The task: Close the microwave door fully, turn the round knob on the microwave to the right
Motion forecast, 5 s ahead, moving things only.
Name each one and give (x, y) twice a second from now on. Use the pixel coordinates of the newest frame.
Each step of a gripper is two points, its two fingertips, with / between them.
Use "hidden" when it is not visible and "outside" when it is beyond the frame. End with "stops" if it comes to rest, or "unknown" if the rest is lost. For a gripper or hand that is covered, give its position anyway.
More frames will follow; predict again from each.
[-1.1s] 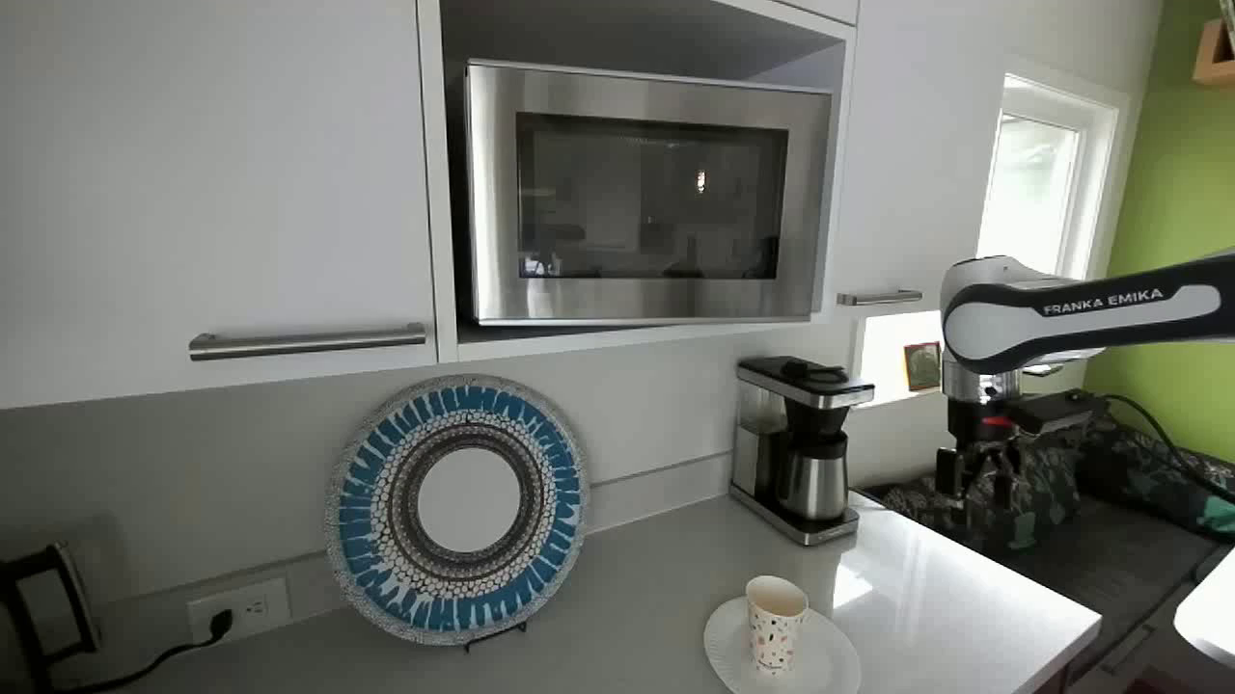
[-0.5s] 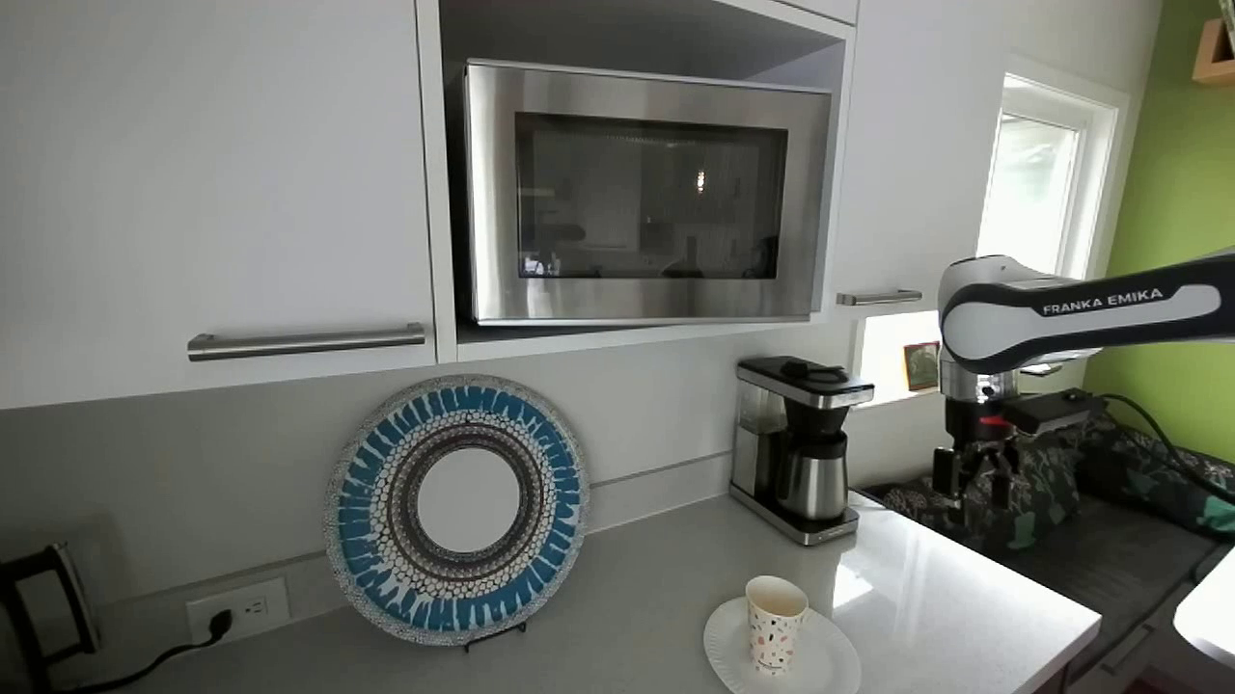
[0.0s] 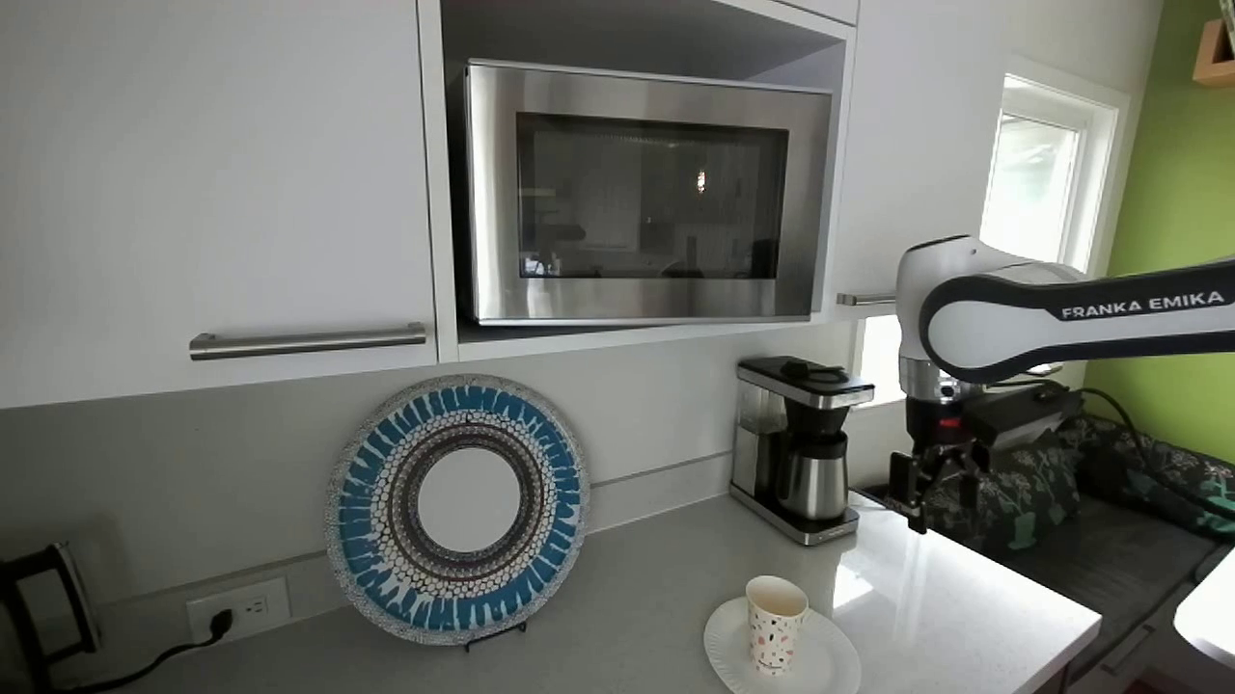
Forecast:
stainless steel microwave door: (650, 195) (650, 195) (650, 195) (650, 195) (650, 195) (650, 195) (648, 195) (647, 195) (640, 195) (628, 195) (625, 195)
gripper: (969, 507)/(923, 529) (963, 518)/(909, 545) (958, 513)/(907, 545) (918, 448)/(865, 482) (867, 381)/(812, 418) (855, 364)/(798, 397) (815, 277)/(755, 293) (802, 259)/(741, 268) (782, 250)/(722, 256) (750, 253)/(693, 256) (732, 248)/(675, 251)

